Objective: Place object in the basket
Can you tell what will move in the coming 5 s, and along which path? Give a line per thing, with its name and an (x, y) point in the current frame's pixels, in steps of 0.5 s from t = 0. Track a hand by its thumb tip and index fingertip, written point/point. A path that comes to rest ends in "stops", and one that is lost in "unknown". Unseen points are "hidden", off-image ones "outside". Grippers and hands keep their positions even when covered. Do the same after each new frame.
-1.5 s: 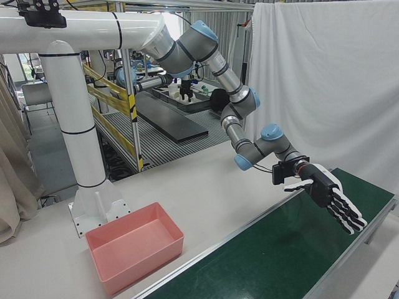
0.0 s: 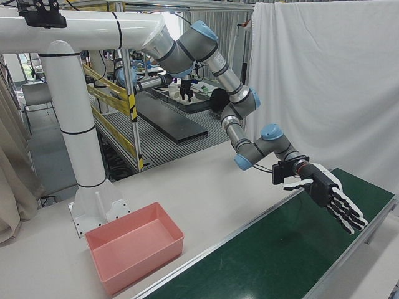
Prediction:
five-fingered robot hand: (284, 189)/(366, 224) (283, 189)/(365, 224) (282, 188)/(365, 225) (281, 188)/(364, 226) (279, 190)/(362, 229) (276, 192)/(360, 232) (274, 194)/(358, 235) (273, 196)/(355, 238) (272, 198)/(354, 240) (272, 199)/(353, 243) (272, 201)/(352, 245)

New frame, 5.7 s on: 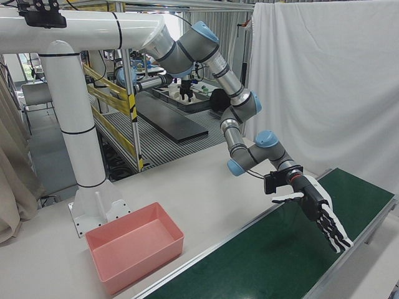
clear water bottle with red cap: hidden hidden hidden hidden hidden hidden hidden (142, 298) (157, 297) (173, 294) (188, 292)
five-fingered robot hand: (272, 201)/(352, 245) (273, 202)/(352, 246) (273, 202)/(352, 247) (273, 203)/(352, 248) (271, 206)/(349, 252) (269, 208)/(347, 255) (268, 210)/(346, 257) (267, 209)/(348, 257) (263, 212)/(343, 261) (259, 214)/(338, 263) (254, 212)/(335, 261)

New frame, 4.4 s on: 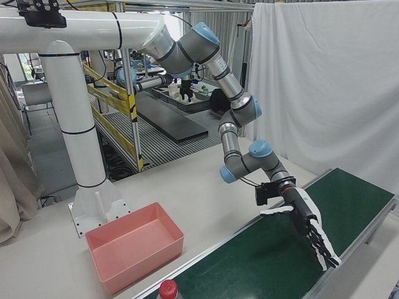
clear water bottle with red cap: (169, 295) (184, 292) (198, 290) (210, 285) (221, 280) (230, 275) (238, 268) (248, 260) (259, 252) (266, 247) (270, 238)
five-fingered robot hand: (261, 214)/(339, 264) (256, 213)/(336, 262) (251, 211)/(333, 260) (248, 214)/(329, 262) (243, 217)/(322, 267) (234, 219)/(309, 274) (231, 219)/(304, 277) (233, 220)/(308, 278) (236, 221)/(313, 278) (238, 226)/(315, 281) (253, 234)/(276, 249)

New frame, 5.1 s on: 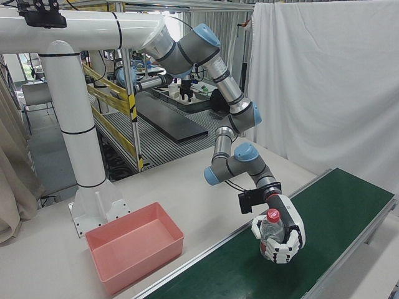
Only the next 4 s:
clear water bottle with red cap: (271, 236) (230, 229) (190, 223) (152, 216) (147, 206) (143, 199) (149, 216) (154, 232) (157, 234)
five-fingered robot hand: (256, 235)/(267, 242) (220, 223)/(223, 235) (184, 210)/(179, 229) (151, 198)/(139, 223) (149, 189)/(133, 214) (146, 178)/(127, 206) (139, 162)/(117, 204) (133, 146)/(108, 202) (131, 146)/(107, 203)

